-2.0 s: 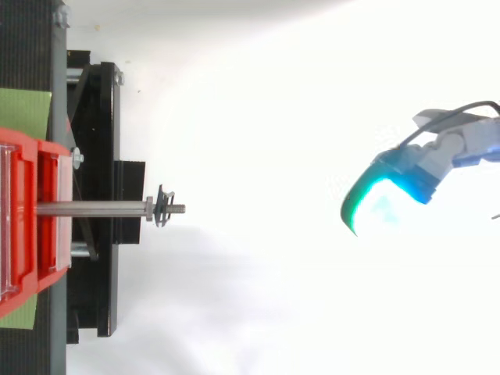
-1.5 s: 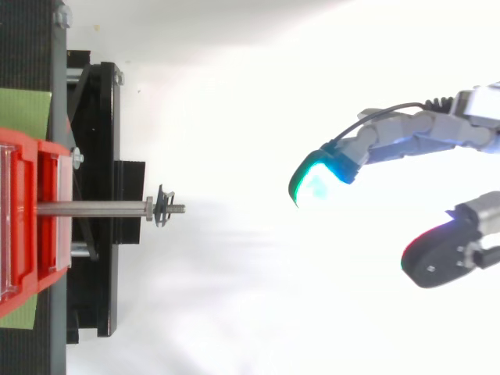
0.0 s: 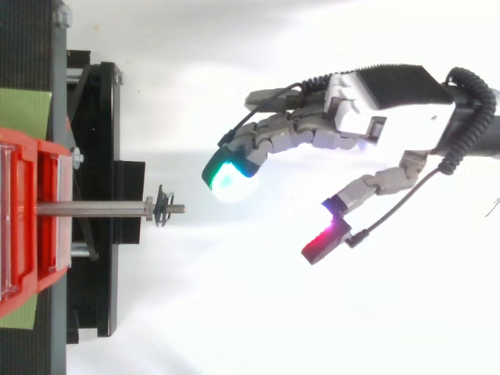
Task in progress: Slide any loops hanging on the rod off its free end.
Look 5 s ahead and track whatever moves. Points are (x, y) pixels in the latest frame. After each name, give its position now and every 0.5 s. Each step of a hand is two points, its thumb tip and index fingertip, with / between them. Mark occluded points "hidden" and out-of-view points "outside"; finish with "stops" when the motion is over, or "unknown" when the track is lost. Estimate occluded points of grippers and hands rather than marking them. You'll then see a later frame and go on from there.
robot hand with glowing fingertips: (298, 247)/(221, 197) (269, 220)/(184, 177) (259, 224)/(169, 181) (238, 232)/(141, 192) (230, 238)/(140, 203) (230, 239)/(146, 207) (229, 239)/(143, 208) (228, 238)/(141, 210) (220, 228)/(134, 199) (214, 228)/(130, 196) (213, 248)/(128, 218)

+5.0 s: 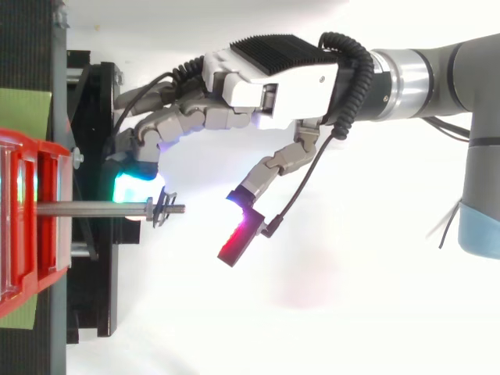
black rectangular rubber loop: (159, 206) (162, 205) (168, 207) (174, 208) (179, 204) (184, 200) (188, 196) (207, 179) (221, 161) (232, 143) (244, 125)
black rectangular rubber loop: (163, 210) (166, 209) (173, 210) (177, 209) (181, 206) (185, 203) (188, 199) (207, 183) (221, 166) (232, 147) (244, 129)
black rectangular rubber loop: (169, 207) (173, 208) (180, 212) (180, 209) (184, 207) (187, 204) (190, 202) (209, 185) (222, 167) (232, 145) (241, 121)
robot hand with glowing fingertips: (213, 248)/(128, 218) (208, 246)/(138, 220) (201, 240)/(155, 223) (195, 230)/(164, 222) (201, 228)/(168, 217) (207, 225)/(171, 213) (213, 223)/(175, 209) (228, 207)/(197, 192) (240, 191)/(212, 175) (252, 172)/(229, 162) (266, 151)/(250, 152)

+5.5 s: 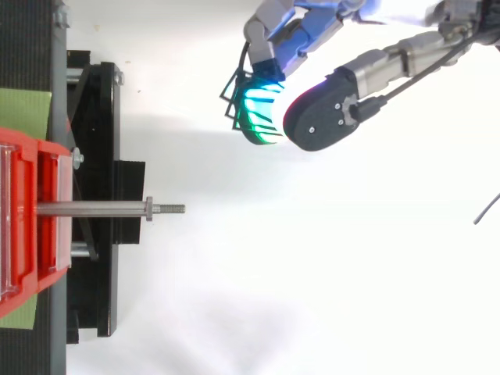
black rectangular rubber loop: (256, 108) (264, 101) (272, 94) (284, 95) (320, 114) (318, 107) (301, 102) (285, 96) (302, 93) (358, 81) (356, 74)
black rectangular rubber loop: (255, 110) (262, 103) (269, 96) (280, 99) (314, 124) (303, 120) (261, 115) (219, 110) (210, 109) stops
black rectangular rubber loop: (251, 96) (261, 87) (271, 77) (284, 79) (322, 107) (311, 107) (252, 150) (192, 193) (180, 202) stops
robot hand with glowing fingertips: (279, 130)/(272, 141) (289, 127)/(275, 136) (299, 124)/(279, 130) (305, 126)/(281, 127) (311, 143)/(281, 128) (312, 138)/(282, 128) (310, 134)/(284, 127) (308, 130)/(286, 127) (323, 125)/(307, 120) (375, 111)/(361, 101) (373, 105)/(360, 96)

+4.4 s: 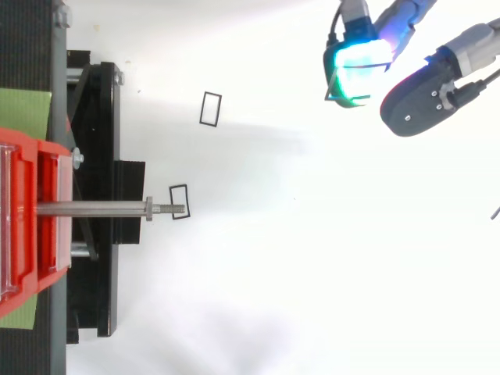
black rectangular rubber loop: (358, 82) (357, 75) (353, 68) stops
robot hand with glowing fingertips: (376, 112)/(362, 102) (374, 106)/(360, 97) (370, 102)/(357, 92) stops

